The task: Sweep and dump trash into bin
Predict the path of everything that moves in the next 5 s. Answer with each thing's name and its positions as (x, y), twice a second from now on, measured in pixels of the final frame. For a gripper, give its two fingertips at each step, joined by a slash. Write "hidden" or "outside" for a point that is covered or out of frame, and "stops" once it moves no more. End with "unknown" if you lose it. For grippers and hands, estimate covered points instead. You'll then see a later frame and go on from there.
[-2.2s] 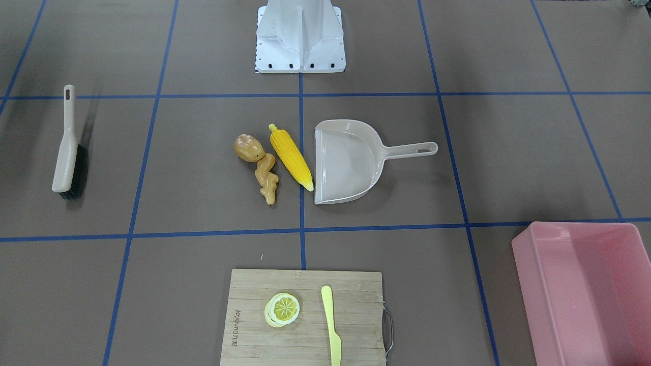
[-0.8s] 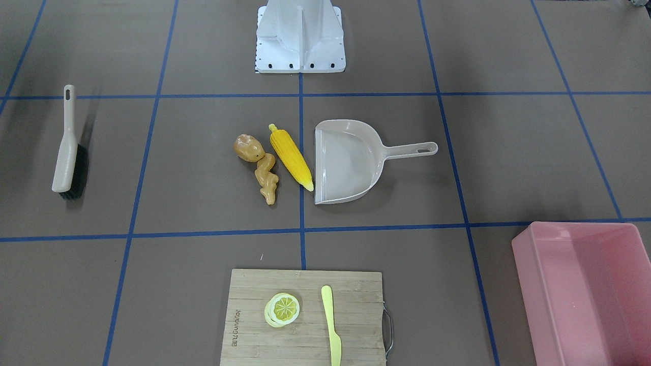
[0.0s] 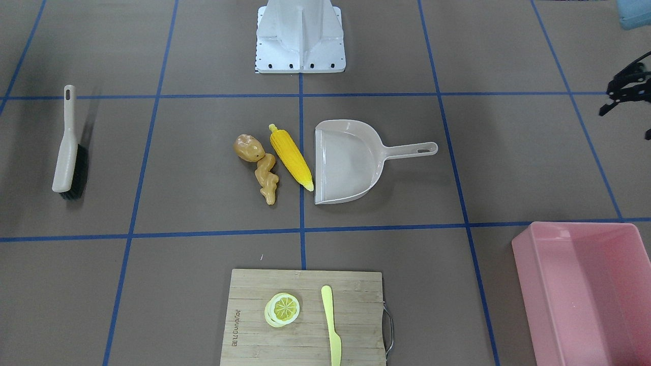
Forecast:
white hand brush with black bristles: (69, 153) (69, 153) (69, 153) (69, 153) (69, 153) (69, 153) (69, 153) (69, 153) (69, 153) (77, 151) (85, 149)
robot's left gripper: (645, 133)/(602, 112) (539, 162)/(505, 129) (469, 154)/(447, 117) (433, 143)/(417, 106) (424, 143)/(411, 107) (431, 159)/(421, 125) (415, 159)/(407, 126) (402, 161)/(393, 129) (399, 168)/(391, 137) (391, 166)/(384, 135) (389, 167)/(382, 137)
robot's right gripper: outside outside (2, 124)/outside (48, 118)/(9, 122) (68, 113)/(31, 114) (84, 107)/(49, 108) (91, 107)/(56, 108) (90, 106)/(58, 107) (91, 105)/(68, 106) (87, 104)/(70, 104) (89, 102)/(79, 103)

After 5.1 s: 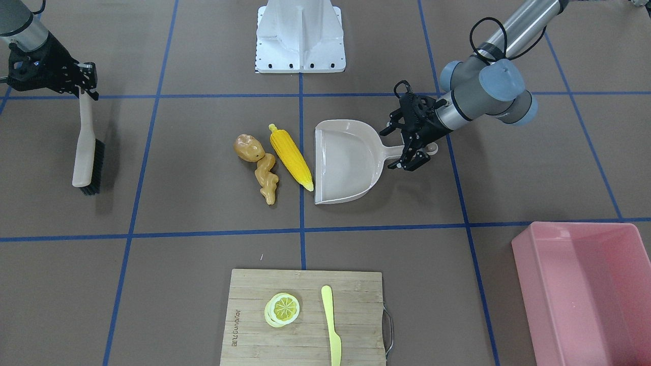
white hand brush with black bristles: (87, 148) (129, 145) (178, 142) (219, 140) (250, 138) (277, 137) (293, 136) (308, 136) (301, 147) (271, 172) (277, 173)
yellow corn cob: (291, 158) (291, 158) (291, 158) (295, 156) (304, 154) (315, 153) (330, 153) (345, 153) (353, 153) stops
brown potato: (248, 147) (248, 147) (248, 147) (258, 146) (277, 142) (295, 140) (309, 141) (323, 142) stops
tan ginger root: (267, 178) (267, 178) (267, 178) (273, 179) (286, 181) (298, 183) (311, 185) (323, 187) (330, 188) stops
robot's right gripper: (97, 99)/(87, 101) (139, 96)/(130, 98) (184, 90)/(175, 91) (226, 92)/(216, 94) (256, 89)/(246, 90) (277, 88)/(268, 89) (300, 87)/(290, 89) (315, 84)/(305, 86) (306, 84)/(296, 85) (270, 112)/(259, 114) (276, 129)/(266, 130)

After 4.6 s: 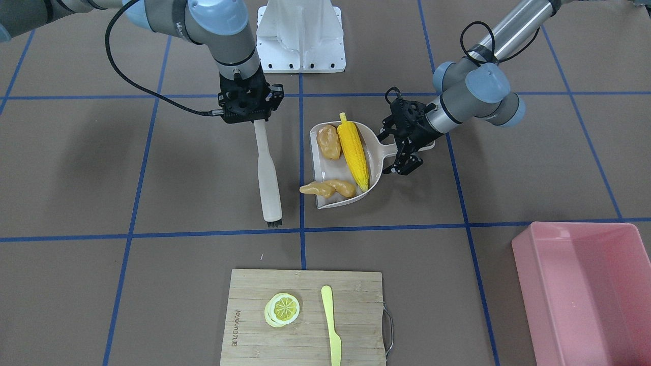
white hand brush with black bristles: (267, 176) (279, 173) (292, 169) (305, 166) (239, 193) (148, 204) (40, 200) (19, 184) (12, 171) stops
white dustpan: (354, 162) (354, 162) (354, 162) (354, 162) (353, 162) (351, 162) (348, 161) (348, 168) (354, 181) (383, 211) (411, 242)
yellow corn cob: (353, 153) (353, 153) (353, 153) (353, 153) (351, 153) (349, 153) (347, 153) (347, 158) (353, 169) (378, 194) (402, 220)
brown potato: (329, 142) (329, 142) (329, 142) (329, 142) (326, 144) (324, 143) (321, 142) (319, 148) (323, 163) (349, 199) (374, 235)
tan ginger root: (330, 188) (333, 187) (336, 185) (339, 184) (337, 184) (334, 183) (332, 182) (334, 188) (344, 201) (384, 231) (423, 261)
robot's left gripper: (384, 173)/(375, 144) (384, 173)/(375, 144) (384, 173)/(375, 144) (384, 173)/(375, 144) (383, 172)/(375, 144) (379, 168)/(374, 151) (377, 164)/(374, 154) (374, 160)/(371, 150) (386, 181)/(380, 171) (407, 198)/(398, 189) (428, 211)/(414, 203)
robot's right gripper: (267, 118)/(256, 120) (280, 128)/(270, 129) (302, 114)/(292, 115) (306, 108)/(296, 110) (257, 136)/(246, 137) (152, 155)/(140, 156) (54, 143)/(42, 143) (29, 122)/(18, 122) (30, 115)/(20, 116) stops

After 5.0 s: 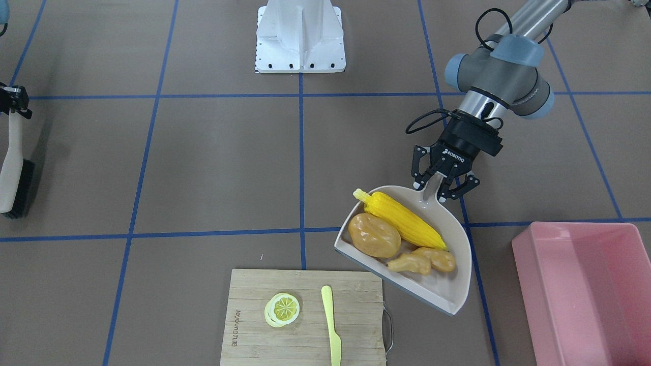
white dustpan: (411, 242) (481, 255) (552, 268) (572, 264) (577, 256) (582, 251) (587, 250) (560, 249) (518, 237) (462, 209) (401, 174)
yellow corn cob: (402, 220) (473, 237) (544, 255) (559, 273) (556, 291) (554, 297) (551, 292) stops
brown potato: (374, 235) (466, 261) (558, 287) hidden hidden hidden hidden (601, 262) stops
tan ginger root: (423, 261) (503, 276) (582, 291) (585, 286) (564, 275) (555, 267) (554, 263) hidden hidden (554, 262) (554, 262)
robot's left gripper: (428, 211)/(414, 203) (484, 234)/(467, 229) (533, 231)/(522, 229) (536, 223)/(536, 226) (536, 217)/(549, 223) (535, 215)/(551, 221) (535, 210)/(542, 211) (530, 210)/(521, 205) (528, 212)/(511, 204) (507, 200)/(491, 191) (437, 171)/(429, 160)
robot's right gripper: (32, 116)/(22, 116) (34, 117)/(22, 117) (40, 115)/(10, 117) (10, 118)/outside outside outside outside outside stops

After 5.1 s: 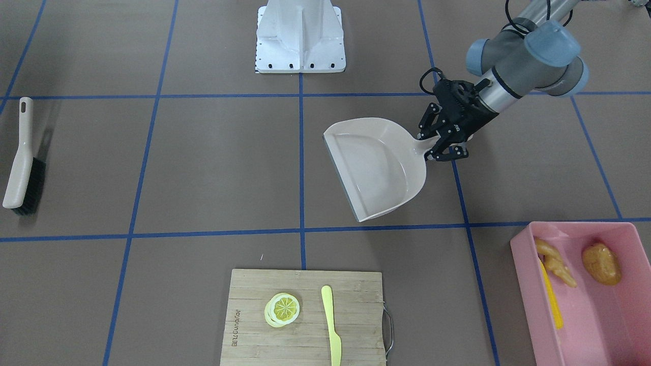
white dustpan: (384, 165) (374, 161) (365, 158) (358, 156) (356, 157) (353, 157) stops
robot's left gripper: (420, 163)/(414, 152) (393, 156)/(391, 146) (392, 159)/(391, 149) (390, 159)/(388, 148) (388, 159)/(386, 148) (383, 160)/(381, 149) stops

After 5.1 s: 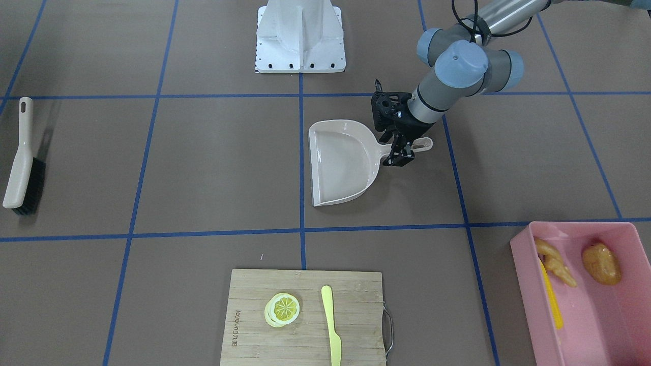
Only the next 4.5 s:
robot's left gripper: (386, 165)/(382, 144) (396, 164)/(390, 134) (448, 190)/(431, 161) (522, 208)/(486, 185) (611, 192)/(562, 176) outside outside outside outside outside

